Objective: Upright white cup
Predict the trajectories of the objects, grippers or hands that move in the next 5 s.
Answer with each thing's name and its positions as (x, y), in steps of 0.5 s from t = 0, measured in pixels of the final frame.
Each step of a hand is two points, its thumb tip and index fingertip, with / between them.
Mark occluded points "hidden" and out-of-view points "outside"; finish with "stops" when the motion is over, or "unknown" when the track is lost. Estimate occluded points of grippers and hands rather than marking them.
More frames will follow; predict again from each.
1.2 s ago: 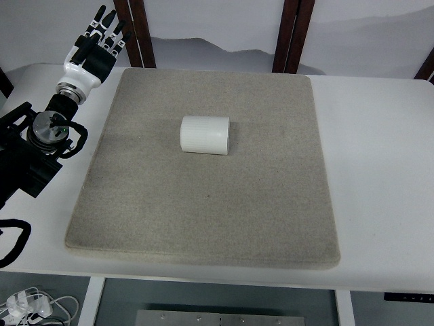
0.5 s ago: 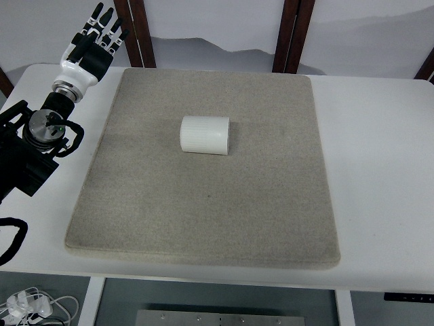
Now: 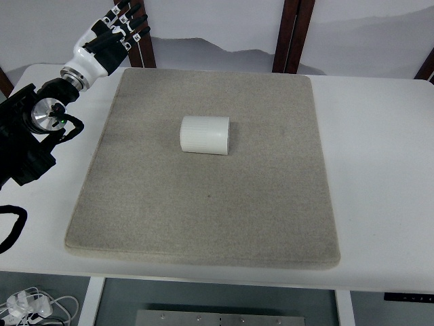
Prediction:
white mug: (205, 135) (205, 135) (205, 135) (205, 135) (205, 135) (205, 135) (205, 135) (205, 136) (206, 130) (208, 101) (188, 57)
black and white robot hand: (122, 35)/(129, 0) (185, 53)/(190, 2) (186, 102)/(207, 48) (182, 133)/(213, 86) (185, 144)/(219, 102) (193, 149)/(227, 110) (199, 151)/(231, 116) (201, 152)/(230, 121) (202, 145)/(229, 113) (205, 116)/(218, 74) (183, 69)/(185, 28)

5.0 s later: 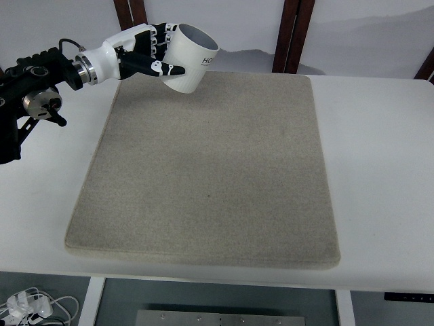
white mug: (189, 58) (172, 42) (179, 59) (186, 81) (189, 96) (188, 104) (188, 105) (179, 113) (172, 118) stops
black and white robot hand: (184, 71)/(186, 29) (168, 56)/(158, 13) (177, 73)/(165, 33) (185, 92)/(176, 56) (188, 108)/(182, 71) (187, 116)/(182, 79) (188, 118)/(183, 75) (188, 107)/(183, 62) (179, 81)/(172, 32) (154, 41)/(140, 3) (124, 22)/(109, 0)

